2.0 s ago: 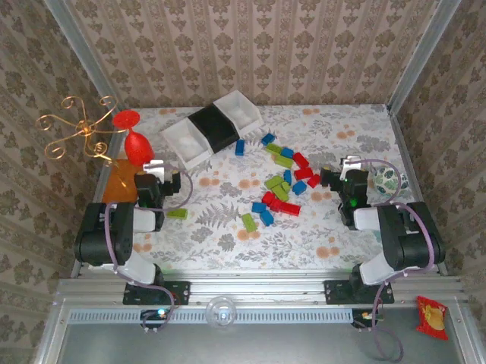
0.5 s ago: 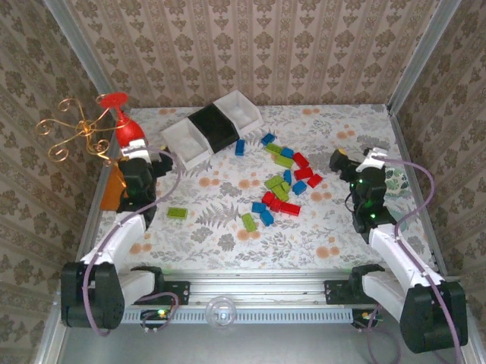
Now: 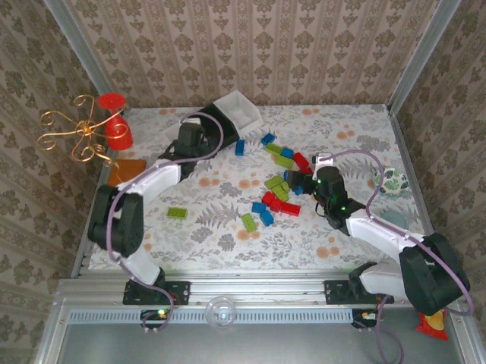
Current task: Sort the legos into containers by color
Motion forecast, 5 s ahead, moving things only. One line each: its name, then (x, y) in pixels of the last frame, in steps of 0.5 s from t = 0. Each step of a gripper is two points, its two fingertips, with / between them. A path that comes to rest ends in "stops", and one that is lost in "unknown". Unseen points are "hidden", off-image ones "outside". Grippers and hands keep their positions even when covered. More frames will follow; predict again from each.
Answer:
white plastic bin: (187, 143) (187, 143) (187, 140) (196, 134) (201, 132) (207, 130) (208, 127) stops
black plastic bin: (213, 128) (213, 128) (216, 129) (228, 130) (234, 130) (239, 130) (240, 127) stops
white plastic bin: (239, 113) (239, 113) (245, 119) (259, 125) (265, 127) (271, 129) stops
red goblet: (115, 124) (127, 122) stops
blue lego brick: (240, 147) (240, 147) (241, 149) (244, 155) (245, 156) (246, 157) hidden hidden hidden (226, 139) hidden
blue lego brick: (268, 139) (268, 139) (269, 141) (275, 148) (278, 151) stops
robot's left gripper: (186, 144)/(209, 142) (192, 137)/(210, 136) (195, 134)/(204, 133) (214, 134)/(222, 135) (210, 135)/(230, 138) (230, 162)/(246, 167) (237, 152)/(254, 159) (246, 155)/(259, 163) (250, 160)/(256, 163) (211, 137)/(218, 138) (203, 123)/(215, 123)

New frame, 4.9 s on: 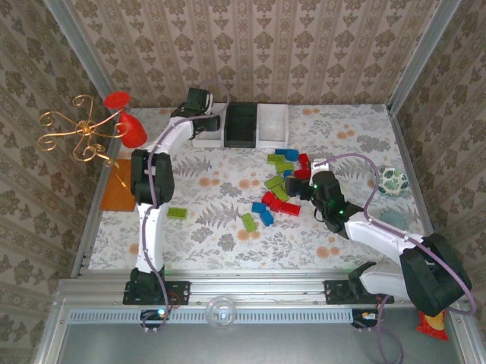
green lego brick: (177, 213) (177, 213) (177, 213) hidden hidden (243, 131) (238, 125) (236, 124) (236, 124) (236, 124) hidden
robot's left gripper: (205, 122)/(215, 122) (186, 151)/(206, 152) (164, 211)/(190, 208) (175, 213)/(193, 211) (211, 160)/(227, 160) (233, 119)/(250, 122) (230, 142)/(252, 152) (235, 212)/(250, 230) (245, 216)/(254, 231) (237, 179)/(248, 186) (233, 123)/(248, 128)

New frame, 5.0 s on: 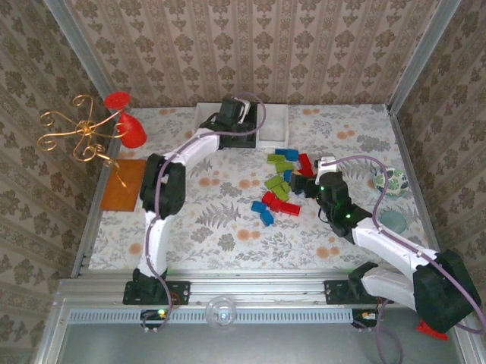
red lego brick: (276, 205) (276, 205) (276, 205) hidden hidden hidden hidden hidden (276, 129) (272, 126) (271, 125)
robot's left gripper: (233, 123)/(248, 128) (231, 149)/(254, 156) (263, 200)/(276, 206) (272, 201)/(283, 207) (274, 200)/(283, 205) (255, 183)/(263, 186) (208, 133)/(216, 133) (252, 115)/(260, 116) (265, 116)/(278, 119) (238, 122)/(257, 127) (200, 165)/(220, 166)
robot's right gripper: (297, 172)/(324, 171) (297, 176)/(324, 174) (304, 170)/(332, 170) (309, 169)/(336, 171) (308, 170)/(336, 172) (309, 170)/(336, 172) (299, 176)/(326, 176) (295, 178)/(322, 177) (296, 177)/(323, 176) (271, 180)/(294, 176) (256, 191)/(273, 187)

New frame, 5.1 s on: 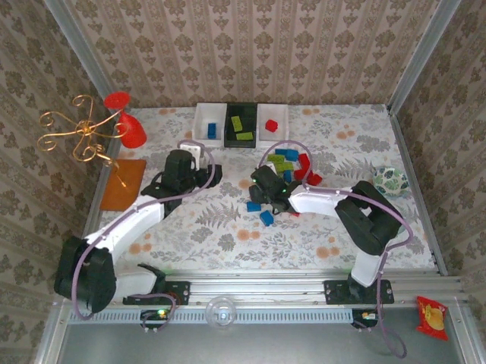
robot's left gripper: (198, 166)/(218, 168) (189, 176)/(209, 176) (187, 177)/(207, 177) (188, 179)/(208, 179) (195, 180)/(215, 181) (224, 191)/(244, 196) (245, 200)/(264, 204) (248, 202)/(266, 206) (239, 200)/(256, 204) (233, 202)/(247, 205) (211, 179)/(224, 178)
robot's right gripper: (256, 191)/(273, 187) (253, 193)/(268, 189) (254, 189)/(265, 186) (266, 134)/(277, 135) (267, 117)/(282, 120) (280, 138)/(300, 140) (299, 171)/(321, 172) (299, 170)/(321, 172) (300, 170)/(322, 173) (300, 171)/(321, 173) (275, 182)/(295, 177)

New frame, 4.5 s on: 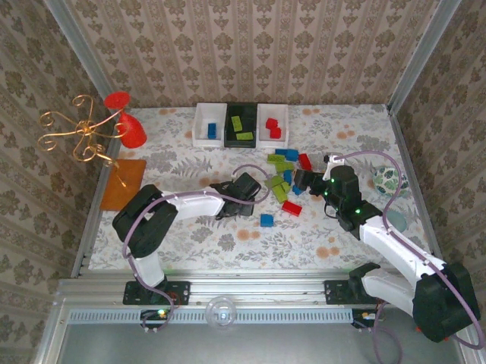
blue lego brick: (267, 220) (267, 220) (267, 220) hidden hidden hidden hidden hidden hidden (205, 130) (205, 130)
robot's left gripper: (233, 202)/(247, 205) (211, 177)/(223, 177) (197, 127)/(208, 125) (196, 129)/(215, 126) (246, 202)/(266, 209) (258, 213)/(277, 219) (259, 213)/(270, 217) (205, 150)/(218, 150) (199, 117)/(210, 116) (194, 115)/(215, 113) (189, 157)/(210, 153)
robot's right gripper: (300, 171)/(321, 173) (275, 183)/(295, 177) (269, 187)/(289, 178) (270, 186)/(290, 177) (309, 167)/(334, 168) (309, 169)/(334, 170) (308, 169)/(334, 171) (307, 170)/(332, 172) (300, 173)/(324, 173) (281, 178)/(303, 176) (274, 197)/(292, 193)

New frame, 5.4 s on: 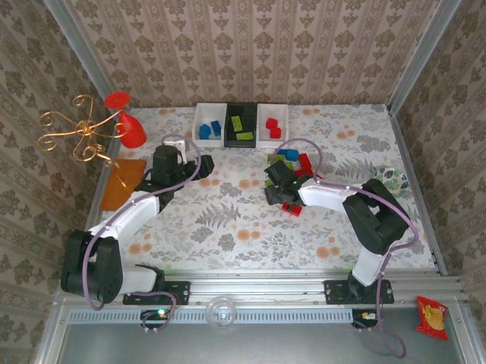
green lego brick: hidden hidden (257, 169) (243, 128) (240, 126) (244, 129) stops
green lego brick: (276, 158) (276, 158) hidden (276, 158) (276, 158) hidden hidden hidden hidden hidden (242, 130)
robot's left gripper: (190, 163)/(210, 159) (190, 162)/(210, 159) (183, 176)/(203, 170) (187, 176)/(205, 171) (192, 178)/(210, 174) (204, 185)/(222, 182) stops
robot's right gripper: (272, 194)/(287, 190) (274, 196)/(283, 193) (255, 173)/(262, 172) (239, 128)/(246, 129) (246, 120)/(260, 121) (267, 156)/(287, 155) (266, 157)/(286, 156) (267, 158)/(286, 158) (268, 158)/(283, 158) (248, 144)/(263, 143) (234, 113)/(251, 113)

